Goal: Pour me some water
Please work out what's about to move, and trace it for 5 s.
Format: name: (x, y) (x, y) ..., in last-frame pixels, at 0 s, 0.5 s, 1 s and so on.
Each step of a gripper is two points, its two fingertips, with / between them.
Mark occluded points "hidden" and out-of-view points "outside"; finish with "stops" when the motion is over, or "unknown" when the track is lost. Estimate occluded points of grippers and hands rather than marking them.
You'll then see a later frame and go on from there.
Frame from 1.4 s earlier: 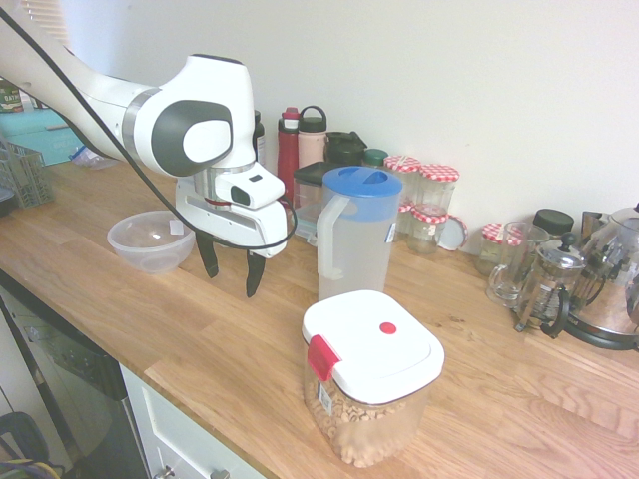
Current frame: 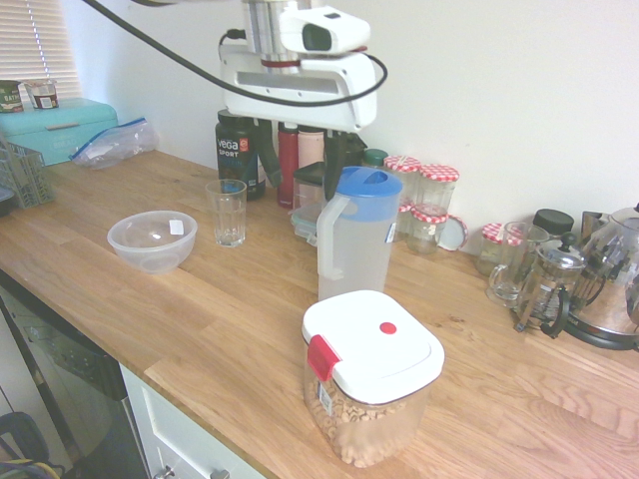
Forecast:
translucent pitcher with blue lid: (356, 238) (359, 238) (362, 238) (363, 233) (361, 221) (356, 200) (323, 163) (266, 173) (243, 188) (246, 188) (260, 188)
gripper: (338, 202)/(289, 190) (365, 241)/(319, 227) (361, 238)/(327, 229) (353, 230)/(337, 226) (346, 230)/(342, 229) (348, 189)/(344, 188) (329, 139)/(323, 139) (270, 137)/(265, 138) (256, 144)/(252, 145) (250, 140)/(246, 142) (263, 135)/(260, 137)

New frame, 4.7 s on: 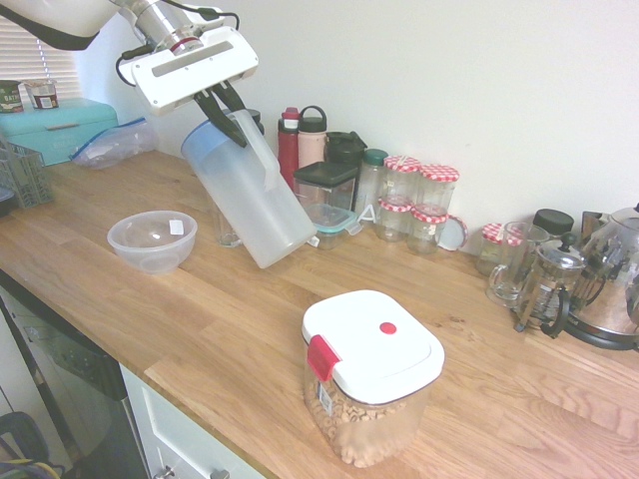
translucent pitcher with blue lid: (247, 189) (265, 189) (276, 194) (275, 180) (265, 153) (277, 151) (302, 164) (328, 178) (338, 209) (345, 227) (347, 236)
gripper: (253, 137)/(250, 138) (265, 137)/(262, 139) (277, 148)/(274, 150) (272, 144)/(270, 146) (269, 117)/(266, 119) (298, 50)/(293, 52) (328, 109)/(324, 109) (333, 167)/(328, 166) (333, 202)/(329, 201) (339, 222)/(334, 222) (341, 230)/(337, 230)

